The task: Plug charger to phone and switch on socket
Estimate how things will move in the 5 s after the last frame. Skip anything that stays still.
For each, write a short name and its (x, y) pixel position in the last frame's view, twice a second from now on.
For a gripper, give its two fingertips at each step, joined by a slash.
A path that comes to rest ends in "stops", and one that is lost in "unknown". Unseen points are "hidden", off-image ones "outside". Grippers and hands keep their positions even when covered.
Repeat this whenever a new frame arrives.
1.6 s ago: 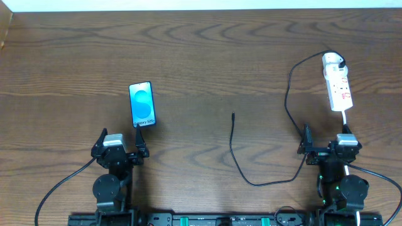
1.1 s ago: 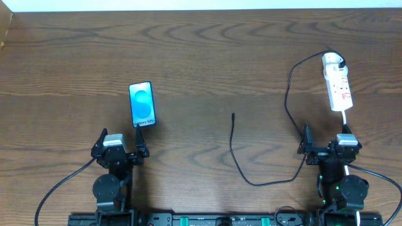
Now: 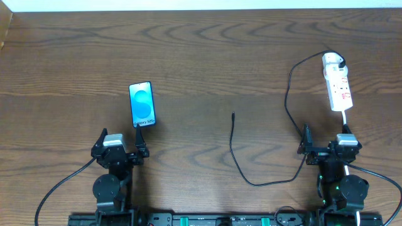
robot's left gripper: (108, 130)/(138, 127) (108, 130)/(138, 127) (108, 130)/(138, 127) (108, 130)/(138, 127) (108, 130)/(138, 127) (108, 130)/(138, 127) (108, 130)/(138, 127) (108, 130)/(137, 126) (100, 125)/(132, 121) (93, 90)/(127, 86) (108, 83)/(137, 79)

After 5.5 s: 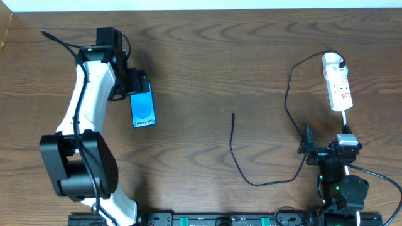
robot's left gripper: (114, 96)/(143, 90) (128, 106)/(154, 101) (129, 107)/(156, 102) (130, 108)/(156, 102) (130, 107)/(156, 102) (131, 107)/(155, 102) stops

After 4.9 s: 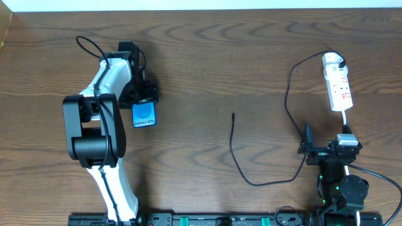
blue-screen smartphone: (143, 104) (143, 104) (143, 104) (142, 102) (158, 97) (176, 90) (189, 79) (192, 76) stops
robot's left gripper: (132, 108)/(154, 104) (134, 107)/(152, 104) (134, 107)/(152, 104) (133, 106)/(152, 103) (144, 99)/(162, 94) (178, 93)/(186, 75) (191, 84)/(191, 61) stops

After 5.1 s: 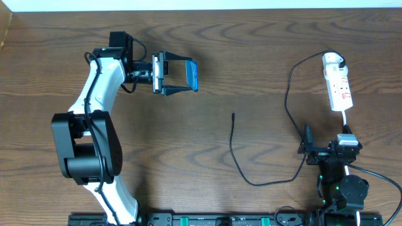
blue-screen smartphone: (192, 75) (192, 75) (192, 75) (191, 76) (189, 79) (183, 74) (182, 71) (181, 66) (183, 63) (188, 65) (193, 66)
robot's left gripper: (191, 84)/(191, 61) (191, 84)/(191, 61) (191, 84)/(191, 61) (191, 84)/(191, 61) (187, 87)/(190, 65) (182, 82)/(184, 61) (181, 79)/(183, 58) (181, 75)/(182, 53) (182, 72)/(184, 50) (184, 74)/(186, 52) (192, 75)/(194, 54)
robot's right gripper: (307, 125)/(342, 126) (314, 124)/(350, 128) (318, 120)/(355, 125) (319, 110)/(357, 114) (311, 59)/(348, 56) (273, 32)/(302, 26) (231, 47)/(253, 43) (226, 40)/(248, 40) (217, 33)/(237, 37) (203, 59)/(223, 58) (194, 69)/(216, 64)

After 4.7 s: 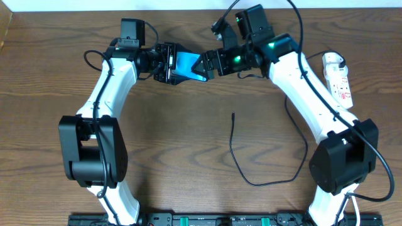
blue-screen smartphone: (190, 66) (196, 66) (200, 67) (203, 68) (203, 70) (214, 61) (227, 12) (207, 16) (207, 17) (205, 18) (185, 19)
robot's left gripper: (188, 75)/(190, 53) (195, 76)/(197, 53) (202, 78)/(203, 55) (202, 78)/(203, 55) (201, 74)/(202, 57) (203, 64)/(203, 40) (193, 23)/outside (197, 21)/outside (196, 11)/(196, 3) (195, 8)/(195, 7) (180, 7)/(180, 6)
robot's right gripper: (194, 69)/(215, 64) (195, 68)/(217, 63) (190, 71)/(213, 66) (197, 70)/(209, 67) (206, 69)/(206, 69) (218, 58)/(218, 58) (235, 12)/(235, 12) (211, 17)/(211, 17) (210, 17)/(210, 17) (207, 13)/(208, 23) outside/(231, 13)

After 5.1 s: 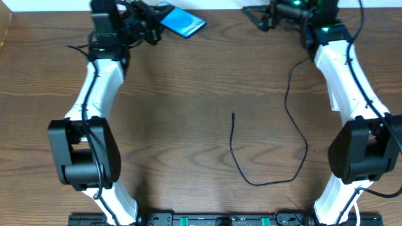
blue-screen smartphone: (180, 19) (157, 36) (148, 43) stops
robot's left gripper: (173, 9)/(172, 8) (152, 24)/(152, 23) stops
robot's right gripper: outside/(242, 9) (231, 17)/(245, 40) (216, 83)/(245, 95) (222, 106)/(250, 116) (225, 115)/(249, 121) (224, 118)/(245, 123) (223, 119)/(244, 123) (229, 117)/(243, 120) (228, 120)/(236, 121) (230, 120)/(234, 121) (220, 108)/(220, 108)

